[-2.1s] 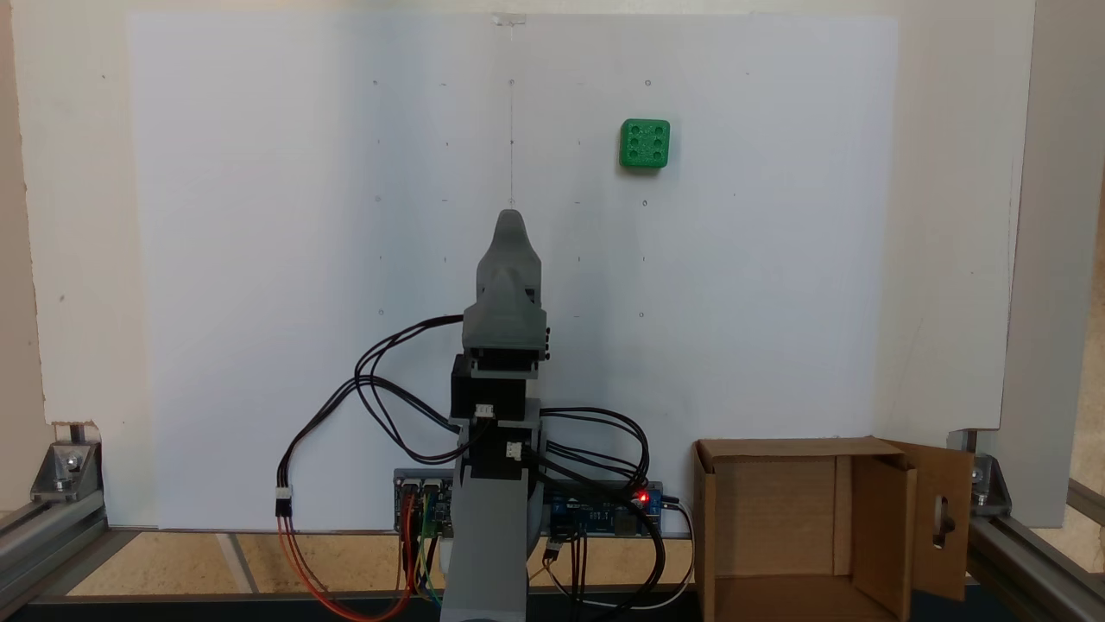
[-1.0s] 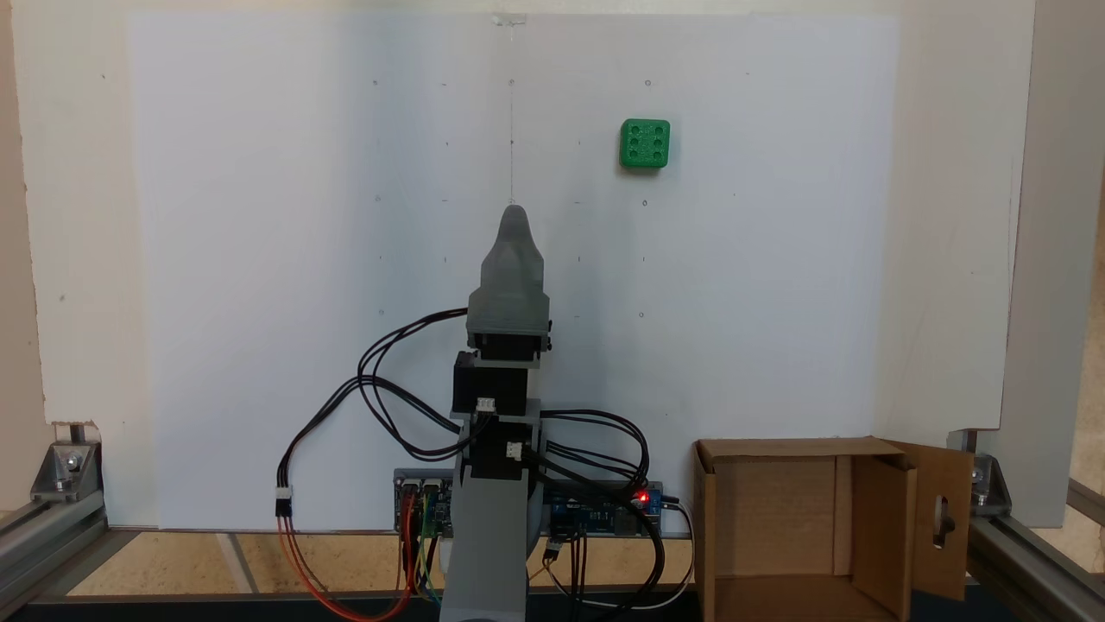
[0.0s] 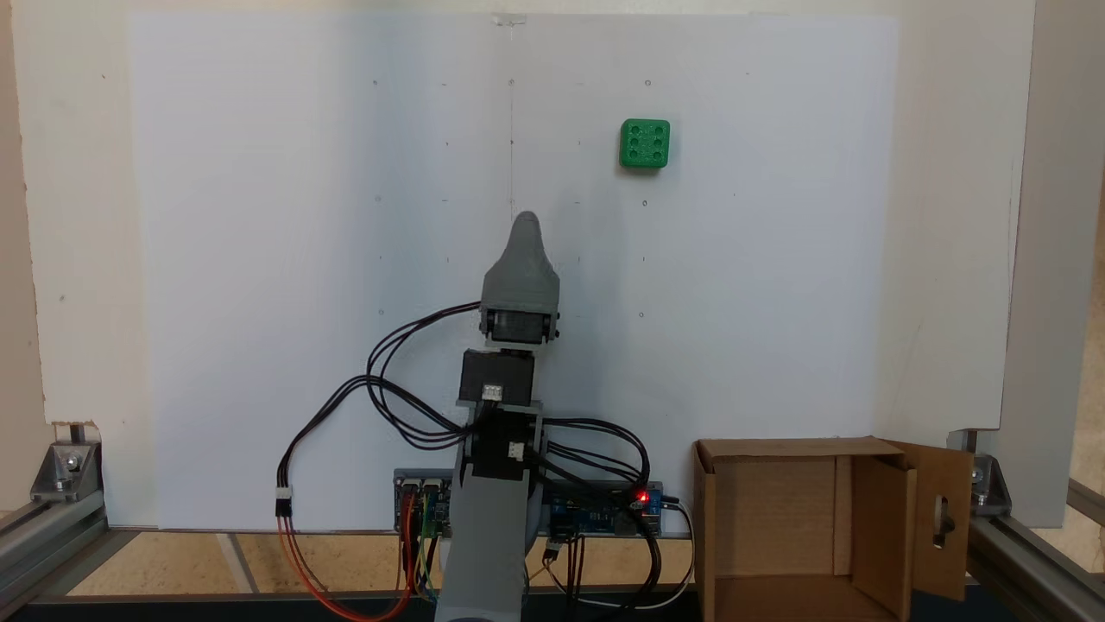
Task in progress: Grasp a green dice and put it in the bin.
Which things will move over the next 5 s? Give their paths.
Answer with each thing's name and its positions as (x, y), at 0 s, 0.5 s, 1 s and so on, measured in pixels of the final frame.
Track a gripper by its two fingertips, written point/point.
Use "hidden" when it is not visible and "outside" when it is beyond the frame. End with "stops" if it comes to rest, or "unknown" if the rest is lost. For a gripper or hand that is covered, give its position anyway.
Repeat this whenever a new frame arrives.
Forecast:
gripper: (522, 216)/(523, 220) (601, 175)/(583, 212) (610, 166)/(586, 236) (612, 204)/(601, 284) (637, 134)/(631, 218) (644, 101)/(639, 184) (646, 94)/(641, 174) (658, 79)/(652, 159) (655, 83)/(649, 161) stops

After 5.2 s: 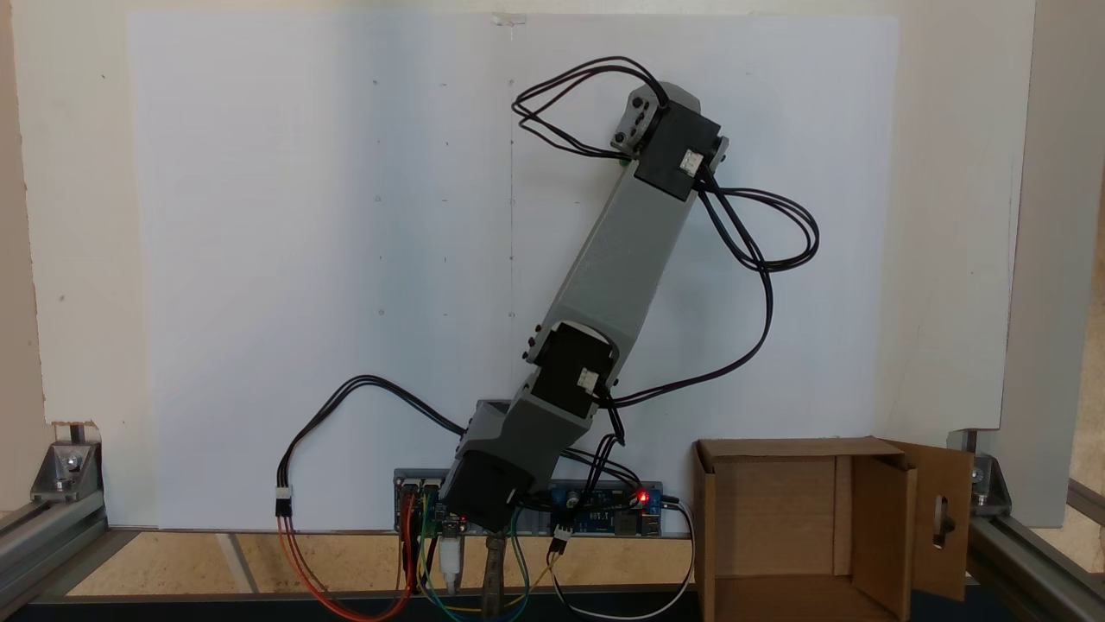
green dice: (646, 143) hidden hidden hidden hidden (799, 427) (803, 544) (801, 517) hidden (789, 486) (789, 486)
gripper: (654, 87)/(644, 161) (651, 93)/(642, 164) (648, 94)/(639, 165) (645, 125)/(641, 159) (646, 182)/(635, 220) (870, 442)/(832, 457) (827, 529)/(791, 534) (966, 588)/(900, 581) (911, 200)/(835, 229) (526, 169)/(525, 216) (510, 184)/(514, 210)

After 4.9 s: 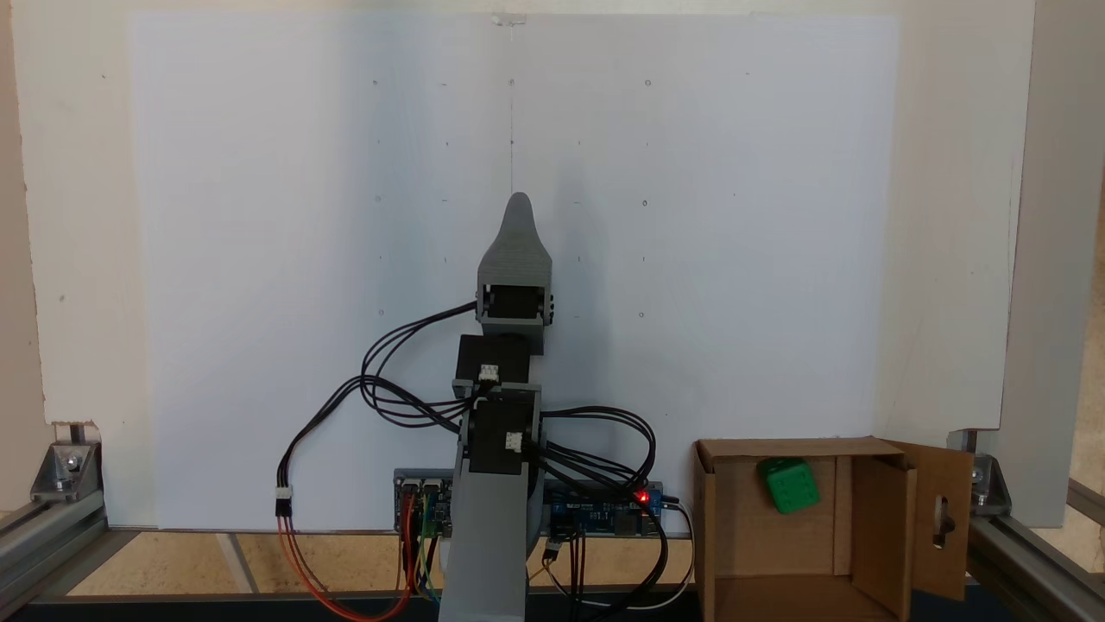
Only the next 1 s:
gripper: (512, 188)/(515, 221) (504, 216)/(510, 215) (496, 274)/(504, 240)

